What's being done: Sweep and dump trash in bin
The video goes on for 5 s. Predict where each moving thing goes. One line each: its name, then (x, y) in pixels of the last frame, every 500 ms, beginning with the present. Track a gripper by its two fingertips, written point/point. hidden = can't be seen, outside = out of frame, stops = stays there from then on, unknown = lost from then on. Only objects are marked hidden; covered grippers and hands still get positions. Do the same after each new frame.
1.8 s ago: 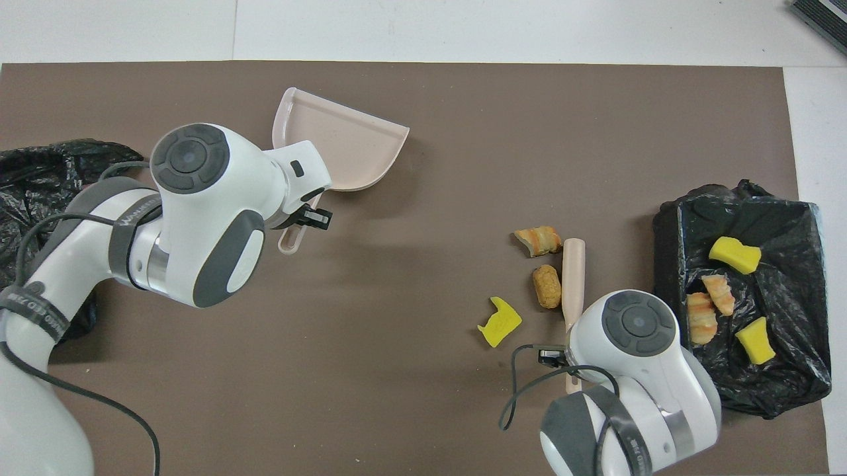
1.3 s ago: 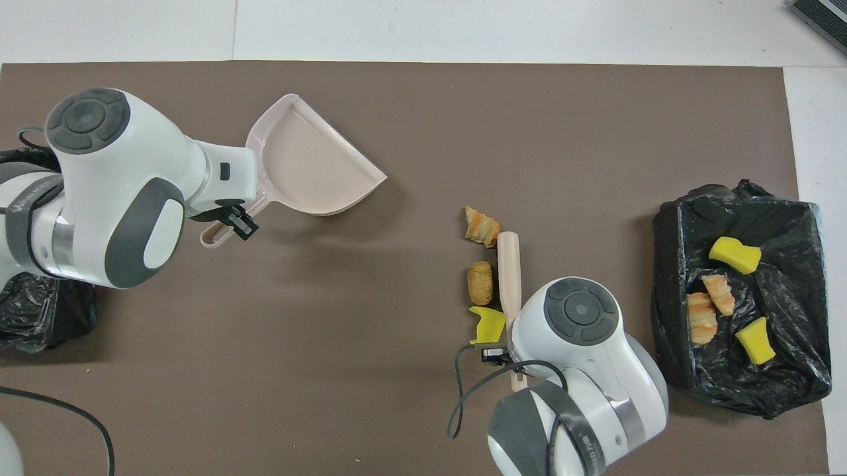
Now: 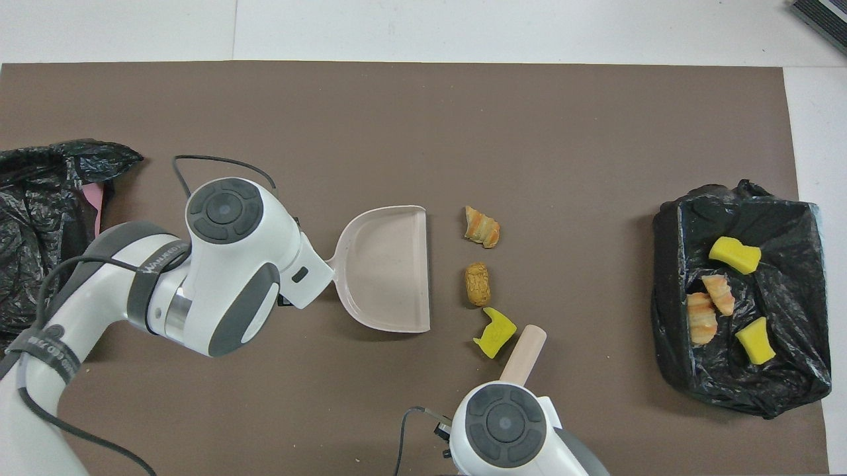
beige dustpan: (372, 268) (398, 282) (398, 281) (398, 275) (398, 268) (397, 266) (396, 267) (383, 255) (354, 229) (301, 195) (190, 190)
beige hand brush: (507, 387) (480, 374) (455, 352) (464, 318) (508, 276) (505, 270) (464, 282) (449, 293) (458, 310) (437, 352) (395, 375)
yellow sponge scrap: (495, 332) (469, 324) (435, 302) (422, 286) (423, 278) (417, 278) (400, 285) (375, 276) (349, 253) (297, 221) (188, 219)
brown nugget: (478, 283) (476, 279) (470, 269) (465, 262) (463, 258) (452, 263) (426, 277) (401, 272) (378, 247) (329, 215) (222, 213)
striped bread piece: (482, 227) (482, 227) (482, 227) (482, 227) (482, 227) (462, 232) (419, 243) (385, 239) (358, 215) (309, 181) (201, 176)
robot's left gripper: (298, 277)/(298, 259) (327, 294)/(326, 277) (328, 293)/(327, 276) (329, 293)/(326, 277) (329, 295)/(324, 279) (330, 304)/(324, 289) (330, 306)/(323, 290) (315, 291)/(310, 275) (281, 265)/(276, 248) (217, 230)/(212, 212) (95, 223)/(92, 203)
robot's right gripper: (487, 459)/(472, 450) (478, 444)/(463, 440) (453, 416)/(438, 414) (467, 382)/(451, 380) (529, 327)/(514, 329) (533, 323)/(519, 327) (484, 340)/(471, 345) (484, 334)/(470, 339) (487, 359)/(472, 362) (457, 422)/(441, 424) (406, 441)/(390, 442)

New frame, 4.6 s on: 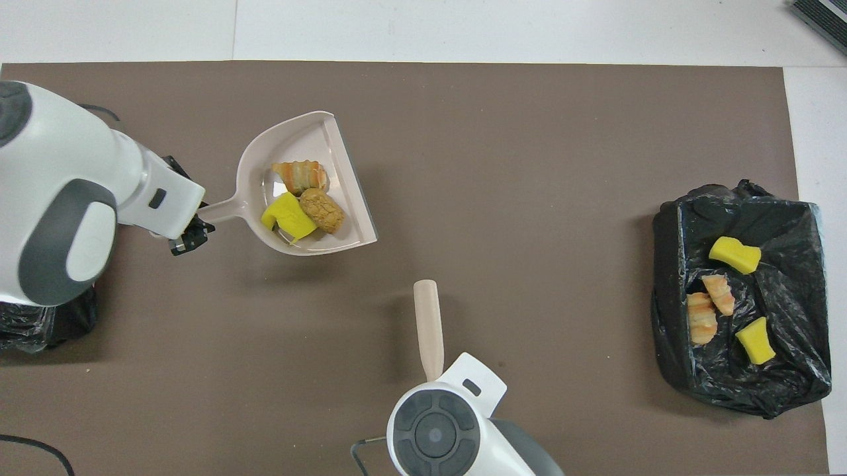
beige dustpan: (292, 189) (172, 190) (62, 218) (11, 224) (1, 251) hidden hidden hidden hidden hidden (7, 233)
beige hand brush: (433, 360) (388, 378) (379, 389) (376, 418) (390, 437) (395, 438) stops
yellow sponge scrap: (288, 216) (171, 219) (50, 245) hidden hidden hidden hidden hidden hidden hidden hidden
brown nugget: (320, 210) (205, 214) (88, 242) (24, 248) (7, 268) (23, 253) stops
striped bread piece: (300, 176) (184, 176) (68, 202) (13, 208) hidden (5, 210) (28, 197) stops
robot's left gripper: (200, 226)/(195, 208) (78, 224)/(75, 205) outside outside outside outside outside outside outside outside outside
robot's right gripper: (449, 427)/(432, 429) (401, 441)/(385, 442) (390, 449)/(375, 450) outside outside outside outside (461, 421)/(406, 415) (532, 381)/(469, 371) (617, 326)/(544, 321) (635, 288)/(561, 282)

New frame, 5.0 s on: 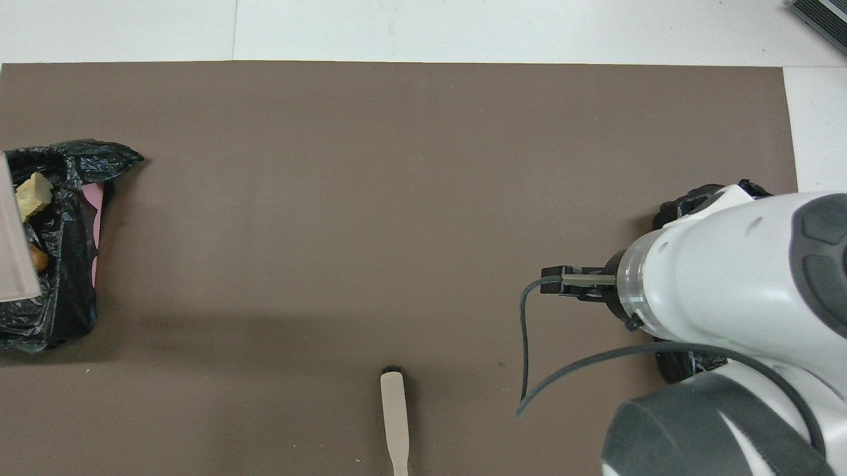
beige dustpan: (1, 234) (63, 219) (129, 198) (206, 176) (299, 183) (352, 198) (371, 210) (379, 214) stops
robot's left gripper: outside outside (76, 277)/(54, 268) (185, 257)/(162, 255) (302, 261)/(282, 260) (387, 273)/(370, 274) (391, 268)/(362, 269) (364, 224)/(312, 232) (277, 194)/(219, 195) (202, 197)/(140, 185) (167, 206)/(100, 199)
robot's right gripper: (634, 289)/(560, 283) (641, 283)/(567, 275) (704, 243)/(627, 234) (804, 236)/(724, 229) (816, 242)/(736, 233) (818, 228)/(738, 219) (827, 228)/(747, 217) (824, 228)/(744, 217) stops

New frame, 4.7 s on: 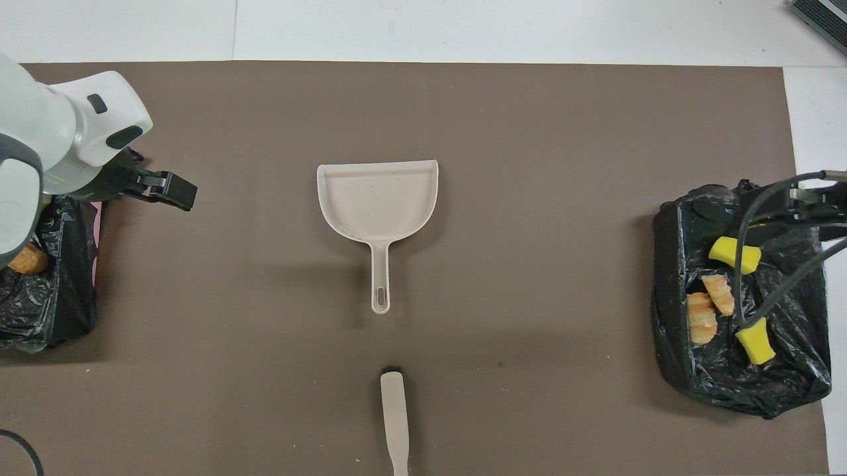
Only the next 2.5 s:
robot's left gripper: (184, 202)/(119, 191) (158, 204)/(89, 202) (147, 206)/(77, 205) (141, 209)/(69, 209) (107, 211)/(29, 210) (102, 211)/(24, 211)

